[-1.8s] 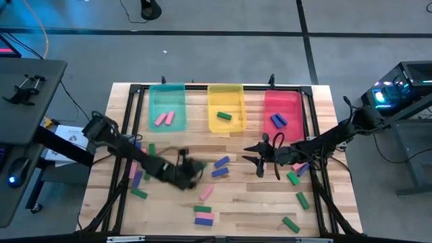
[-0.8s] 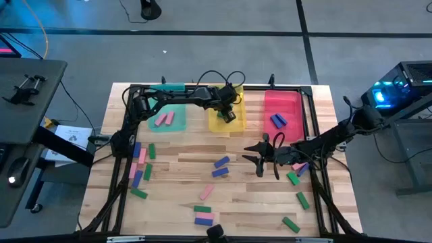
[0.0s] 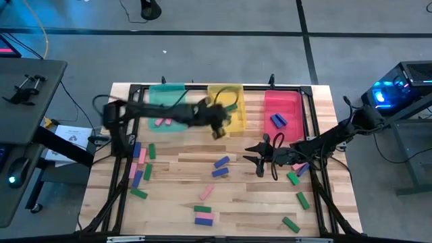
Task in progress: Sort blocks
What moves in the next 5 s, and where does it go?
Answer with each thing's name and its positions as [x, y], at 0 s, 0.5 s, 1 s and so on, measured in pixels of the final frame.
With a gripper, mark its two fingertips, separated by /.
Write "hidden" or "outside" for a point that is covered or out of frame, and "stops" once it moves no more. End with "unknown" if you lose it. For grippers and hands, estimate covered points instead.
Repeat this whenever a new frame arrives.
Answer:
robot's left gripper: [218, 115]/[221, 121] [172, 154]/[176, 158] [152, 153]/[159, 156] [140, 156]/[148, 158] [140, 158]/[143, 159] [147, 159]/[147, 159] [154, 153]/[154, 154] [151, 149]/[153, 159] [147, 146]/[145, 156] [151, 154]/[151, 157] [174, 123]/[175, 126]

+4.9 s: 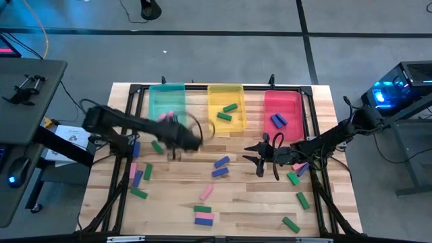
robot's left gripper: [173, 134]/[173, 137] [168, 107]/[169, 109] [158, 100]/[164, 108] [170, 121]/[175, 131] [160, 146]/[168, 149] [148, 146]/[158, 147] [163, 146]/[172, 147] [177, 149]/[186, 152] [176, 152]/[184, 155] [178, 153]/[181, 154] [220, 135]/[221, 137]

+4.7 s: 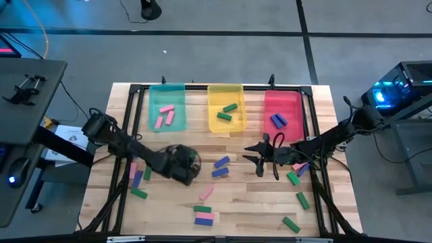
green block: [293, 178] [293, 178] [293, 178] [293, 178] hidden hidden hidden hidden hidden [288, 183] [286, 186]
robot's left gripper: [191, 154]/[194, 155] [227, 111]/[229, 114] [221, 101]/[223, 103] [218, 98]/[221, 102] [222, 98]/[226, 104] [230, 125]/[232, 134] [221, 138]/[224, 146] [219, 139]/[222, 147] [220, 140]/[223, 148] [220, 144]/[223, 153] [220, 148]/[222, 157]
robot's right gripper: [242, 155]/[244, 150] [242, 154]/[244, 148] [244, 157]/[246, 152] [242, 161]/[243, 155] [259, 178]/[261, 173] [284, 179]/[287, 176] [299, 177]/[302, 176] [298, 174]/[308, 175] [298, 171]/[305, 172] [294, 173]/[296, 173] [285, 135]/[286, 135]

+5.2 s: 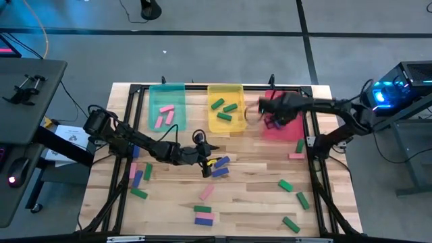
green block: [286, 186] [286, 186] [286, 186] [286, 186] hidden [284, 185] [284, 185] [242, 171] [224, 161] [218, 161] [217, 163]
robot's left gripper: [219, 148]/[222, 157] [219, 149]/[222, 157] [219, 149]/[222, 158] [219, 149]/[222, 158] [219, 149]/[222, 158] [219, 149]/[222, 158] [219, 150]/[221, 159] [206, 161]/[205, 171] [216, 161]/[215, 172] [223, 162]/[221, 174] [223, 163]/[222, 169]
robot's right gripper: [285, 119]/[286, 119] [285, 114]/[287, 113] [287, 115]/[290, 114] [276, 123]/[283, 119] [276, 173]/[279, 166] [282, 185]/[286, 178] [281, 187]/[284, 183] [239, 174]/[240, 170] [219, 161]/[219, 157] [216, 163]/[216, 158] [216, 164]/[216, 160]

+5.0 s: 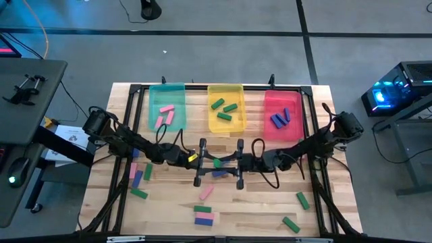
green block: [217, 163] [219, 151] hidden [219, 104] stops
blue block: [222, 162] [222, 162] [222, 162] [222, 162] [222, 162] [222, 162] [222, 162] [222, 162] [220, 160] [219, 158] [267, 126]
robot's left gripper: [223, 163]/[222, 169] [221, 148]/[222, 152] [209, 107]/[211, 111] [214, 105]/[215, 108] [217, 105]/[220, 112] [215, 101]/[218, 110] [208, 135]/[209, 146] [203, 145]/[206, 156] stops
robot's right gripper: [216, 164]/[216, 160] [225, 159]/[228, 145] [237, 164]/[242, 151] [230, 164]/[236, 152] [231, 167]/[237, 156] [237, 177]/[241, 165] [230, 180]/[232, 168] [224, 164]/[223, 153] [225, 165]/[224, 157] [221, 159]/[222, 156] [268, 129]/[271, 128]

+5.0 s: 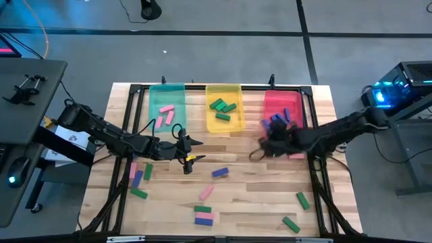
blue block: [267, 126] hidden hidden hidden hidden [279, 115] stops
green block: [148, 171] [148, 171] [148, 171] [148, 171] [148, 171] [148, 171] hidden hidden hidden hidden [223, 106]
robot's left gripper: [203, 144]/[206, 155] [203, 144]/[205, 155] [198, 148]/[200, 158] [169, 152]/[175, 158] [147, 167]/[154, 171] [146, 166]/[154, 170] [146, 172]/[153, 175] [162, 167]/[164, 169] [209, 126]/[211, 129] [222, 110]/[224, 112] [219, 103]/[224, 109]
robot's right gripper: [268, 129]/[271, 128] [280, 121]/[283, 120] [280, 121]/[285, 119] [266, 106]/[272, 103] [239, 123]/[243, 118] [228, 130]/[231, 124] [228, 131]/[230, 126] [228, 139]/[230, 133] [236, 140]/[239, 134] [243, 149]/[246, 143] [246, 152]/[249, 146]

